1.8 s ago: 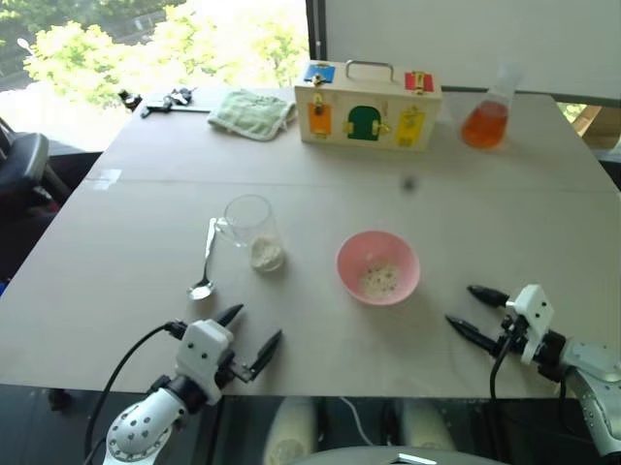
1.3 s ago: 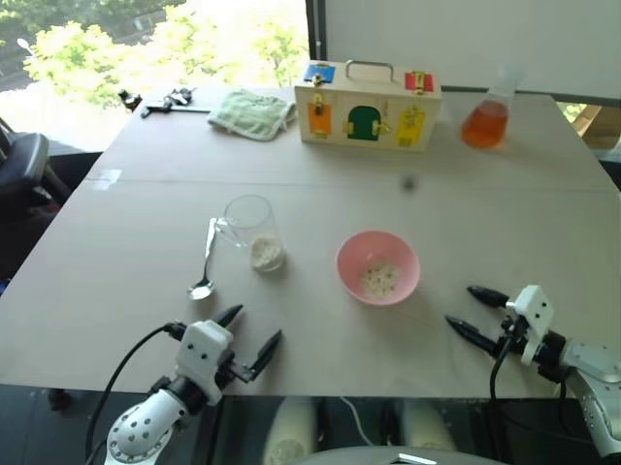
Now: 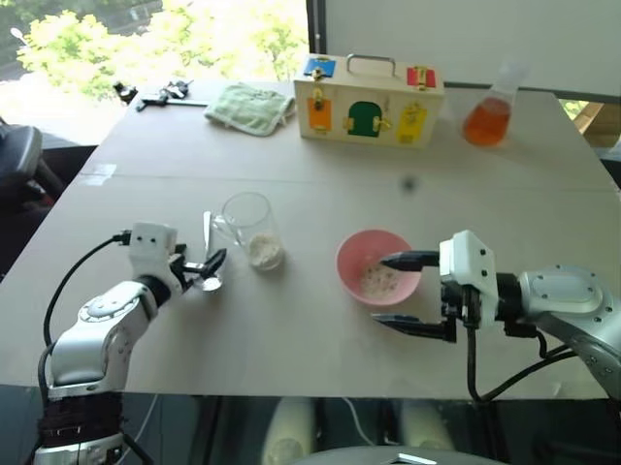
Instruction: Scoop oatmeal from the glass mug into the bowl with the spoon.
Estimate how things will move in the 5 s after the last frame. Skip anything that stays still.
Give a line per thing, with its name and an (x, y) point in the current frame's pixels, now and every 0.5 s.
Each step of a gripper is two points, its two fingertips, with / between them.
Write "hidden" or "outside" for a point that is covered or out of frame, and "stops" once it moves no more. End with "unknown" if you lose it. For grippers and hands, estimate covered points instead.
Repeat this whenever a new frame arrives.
metal spoon: (207, 259) (205, 275) (203, 296) (220, 306) (284, 286) (314, 270) (325, 262) (329, 259) (334, 255) (327, 244) (333, 219)
left gripper: (186, 246)/(226, 249) (191, 265)/(220, 266) (198, 290)/(214, 290) (221, 302)/(227, 302) (285, 278)/(291, 281) (314, 263)/(320, 267) (289, 257)/(307, 265) (235, 258)/(275, 272) (182, 259)/(242, 279) (143, 259)/(207, 267) (156, 238)/(211, 246)
right gripper: (371, 316)/(379, 262) (371, 316)/(379, 261) (369, 315)/(376, 260) (363, 305)/(372, 252) (349, 270)/(367, 237) (330, 245)/(353, 231) (327, 230)/(347, 225) (340, 221)/(355, 220) (353, 212)/(363, 214) (353, 195)/(361, 200) (362, 167)/(370, 175)

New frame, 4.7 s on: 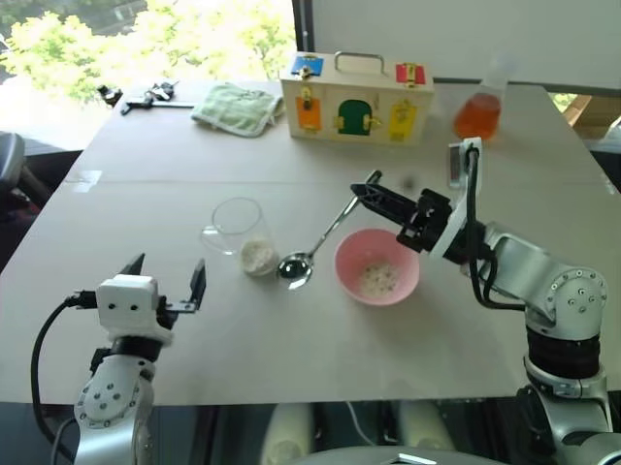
metal spoon: (323, 238) (337, 206) (344, 174) (338, 148) (322, 165) (315, 195) (324, 202) (330, 196) (348, 175) (365, 167) (384, 160)
glass mug: (246, 234) (246, 234) (246, 231) (264, 219) (296, 204) (309, 205) (315, 207) (317, 208) (318, 206) (323, 205) (323, 206)
left gripper: (145, 253)/(203, 259) (166, 229)/(214, 238) (196, 212)/(218, 217) (234, 192)/(240, 198) (271, 176)/(275, 185) (290, 175)/(292, 182) (299, 174)/(302, 179) (299, 171)/(304, 175) stops
right gripper: (350, 187)/(359, 193) (367, 155)/(375, 164) (373, 124)/(379, 133) (358, 100)/(364, 110) (322, 127)/(329, 128) (313, 159)/(321, 155) (334, 167)/(342, 170) (350, 161)/(356, 168) (372, 144)/(378, 150) (395, 133)/(400, 139) (418, 126)/(423, 134)

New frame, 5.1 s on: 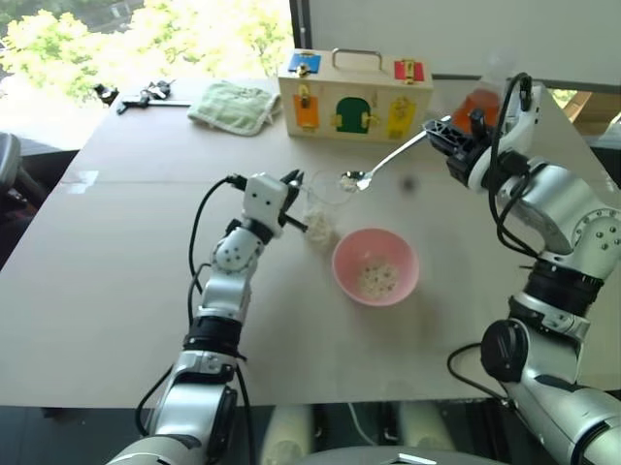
metal spoon: (388, 159) (391, 164) (399, 194) (402, 216) (405, 224) (408, 232) (401, 192) (364, 156) (334, 202) (324, 201) (313, 201)
glass mug: (323, 206) (324, 204) (325, 203) (325, 202) (325, 202) (325, 202) (328, 202) (328, 202) (326, 203) (315, 204) (305, 204)
left gripper: (299, 170)/(304, 172) (300, 168)/(305, 171) (301, 166)/(305, 169) (302, 166)/(307, 169) (302, 166)/(307, 169) (303, 166)/(308, 169) (304, 167)/(309, 170) (304, 166)/(309, 169) (298, 168)/(306, 172) (275, 180)/(298, 191) (251, 193)/(290, 209)
right gripper: (423, 125)/(428, 133) (425, 132)/(430, 139) (434, 161)/(440, 169) (431, 181)/(437, 189) (418, 185)/(425, 191) (404, 201)/(410, 196) (420, 147)/(428, 155) (393, 106)/(400, 116) (371, 120)/(378, 130) (392, 124)/(398, 134) (413, 129)/(417, 139)

